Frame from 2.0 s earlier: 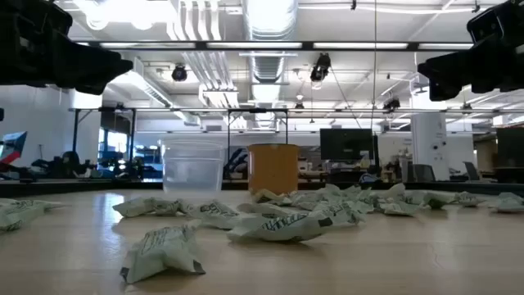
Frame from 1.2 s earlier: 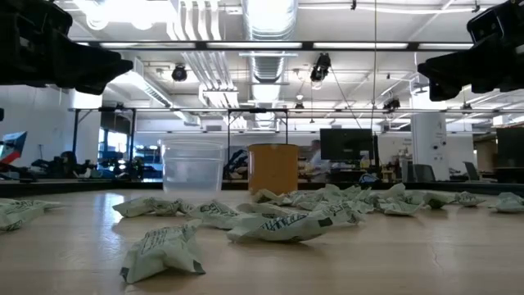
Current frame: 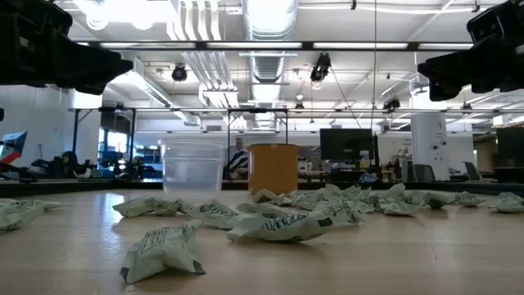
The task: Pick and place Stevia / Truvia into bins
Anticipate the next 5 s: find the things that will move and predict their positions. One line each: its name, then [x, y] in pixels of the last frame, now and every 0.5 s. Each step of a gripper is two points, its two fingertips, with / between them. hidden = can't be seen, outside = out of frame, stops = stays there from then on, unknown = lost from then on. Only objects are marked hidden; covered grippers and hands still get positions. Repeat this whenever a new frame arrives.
robot's left gripper: [130, 78]/[120, 73] [130, 78]/[120, 73] [130, 78]/[120, 73] [131, 50]/[121, 43] [107, 70]/[82, 59] [119, 60]/[92, 50] [117, 132]/[100, 131] [86, 162]/[70, 173] [51, 180]/[43, 188] [34, 194]/[26, 205] [14, 209]/[12, 211]
robot's right gripper: [425, 66]/[419, 69] [424, 59]/[419, 62] [424, 46]/[419, 49] [426, 25]/[420, 29] [426, 15]/[420, 19] outside [406, 20]/[399, 23] [378, 29]/[373, 32] [366, 51]/[361, 53] [370, 60]/[364, 63] [370, 61]/[364, 64]

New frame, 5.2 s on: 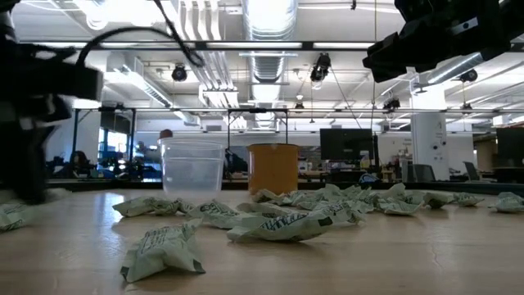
pale green sweetener packet: [34, 197] [111, 159] [187, 120] [194, 141] [199, 194] stops
pale green sweetener packet: [377, 195] [377, 195] [377, 195] [377, 195] [377, 195] [377, 195] [377, 195] [377, 195] [377, 195] [377, 196] [365, 184]
robot's left gripper: [43, 198]/[43, 198] [158, 98]/[158, 98] [194, 117]/[194, 118] [196, 128]/[196, 131] [188, 107]/[185, 110] [130, 89]/[113, 88] [111, 60]/[89, 55] [110, 66]/[89, 61] stops
robot's right gripper: [370, 62]/[365, 64] [370, 62]/[365, 65] [370, 62]/[365, 65] [372, 66]/[366, 68] [387, 111]/[381, 113] [372, 169]/[368, 168] [369, 196]/[366, 194] [374, 183]/[371, 182] [379, 196]/[376, 195] [383, 200]/[378, 198] [374, 194]/[374, 194]

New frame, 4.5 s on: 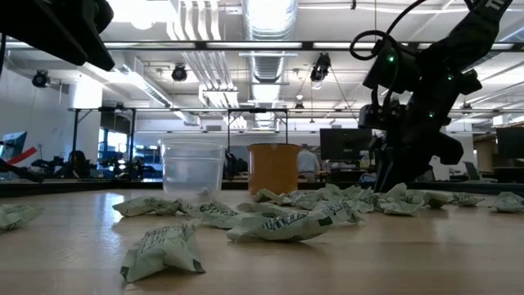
pale green sweetener packet: [377, 196] [365, 184] [320, 150] [255, 100] [208, 105] [194, 153] [193, 195] stops
pale green sweetener packet: [13, 217] [13, 217] [13, 217] [13, 217] [13, 217] [13, 217] [13, 217] [10, 217] [7, 216] [5, 213] [55, 163]
robot's left gripper: [110, 66]/[89, 62] [110, 66]/[89, 62] [111, 67]/[90, 63] [111, 68]/[90, 65] [111, 68]/[90, 65] [111, 70]/[90, 67] [73, 113]/[36, 108] [41, 186]/outside [32, 209]/outside [9, 219]/outside [59, 175]/[58, 176]
robot's right gripper: [383, 200]/[378, 198] [374, 194]/[374, 194] [324, 141]/[324, 141] [261, 65]/[261, 65] [203, 106]/[203, 106] [203, 131]/[204, 131] [272, 105]/[262, 108] [341, 78]/[329, 83] [370, 51]/[359, 57] stops

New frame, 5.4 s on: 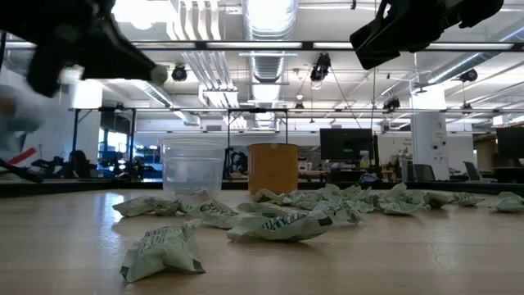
pale green sweetener packet: [158, 75] [189, 112] [193, 187] stops
pale green sweetener packet: [446, 197] [446, 197] [446, 197] [446, 197] [446, 197] [447, 197] [447, 197] [413, 162] [327, 75] [256, 96] [210, 119]
robot's left gripper: [162, 73]/[162, 74] [194, 114]/[194, 114] [193, 117]/[194, 124] [191, 103]/[189, 110] [186, 96]/[184, 102] [185, 98]/[182, 104] [184, 98]/[181, 105] [184, 99]/[181, 105] [165, 110]/[160, 117] [161, 98]/[157, 101] [151, 100]/[146, 103]
robot's right gripper: [368, 51]/[360, 55] [368, 52]/[361, 55] [374, 64]/[367, 67] [404, 134]/[398, 137] [433, 173]/[430, 174] [446, 197]/[442, 197] [446, 200]/[444, 200] [417, 177]/[417, 177] [323, 72]/[323, 72] [245, 96]/[245, 96] [202, 116]/[202, 116]

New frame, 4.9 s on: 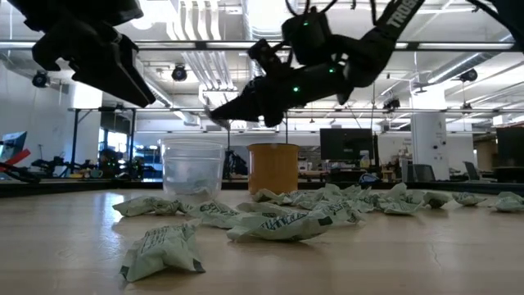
pale green sweetener packet: [215, 117] [191, 128] [190, 186] stops
pale green sweetener packet: [140, 206] [140, 206] [140, 206] [140, 206] [140, 206] [139, 210] [143, 211] [147, 211] [148, 212] [139, 209] [134, 184]
robot's left gripper: [152, 100]/[146, 103] [148, 101]/[143, 102] [147, 121]/[133, 122] [150, 179]/[139, 184] [154, 187]/[146, 190] [138, 211]/[126, 217] [135, 212]/[119, 220] [136, 207]/[113, 215] [150, 205]/[127, 216] [155, 210]/[139, 219] [138, 185]/[137, 186]
robot's right gripper: [210, 115]/[210, 115] [196, 123]/[196, 122] [257, 110]/[250, 110] [340, 89]/[333, 93] [380, 80]/[375, 82] [382, 74]/[377, 76] stops

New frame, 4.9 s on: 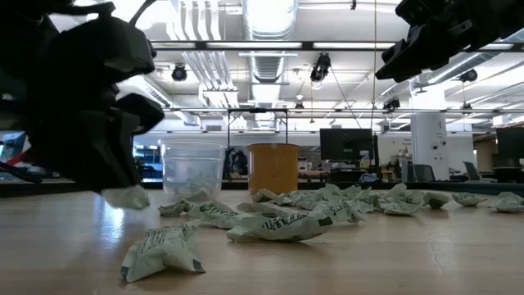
pale green sweetener packet: [126, 197] [165, 135] [186, 115] [187, 157] [187, 183] stops
pale green sweetener packet: [468, 199] [468, 199] [468, 199] [468, 199] [468, 199] [468, 199] [464, 199] [458, 199] [379, 162] [299, 125] [219, 88]
robot's left gripper: [138, 201]/[137, 201] [171, 98]/[171, 98] [182, 123]/[182, 123] [183, 115]/[185, 125] [181, 101]/[180, 106] [176, 99]/[173, 105] [176, 99]/[174, 105] [176, 99]/[174, 105] [176, 99]/[173, 105] [170, 104]/[166, 111] [164, 102]/[159, 109]
robot's right gripper: [382, 75]/[378, 77] [382, 76]/[378, 78] [378, 74]/[375, 76] [382, 82]/[378, 84] [432, 156]/[427, 158] [468, 175]/[461, 177] [465, 201]/[459, 200] [450, 201]/[450, 201] [354, 113]/[354, 113] [282, 36]/[282, 36] [216, 87]/[216, 87]

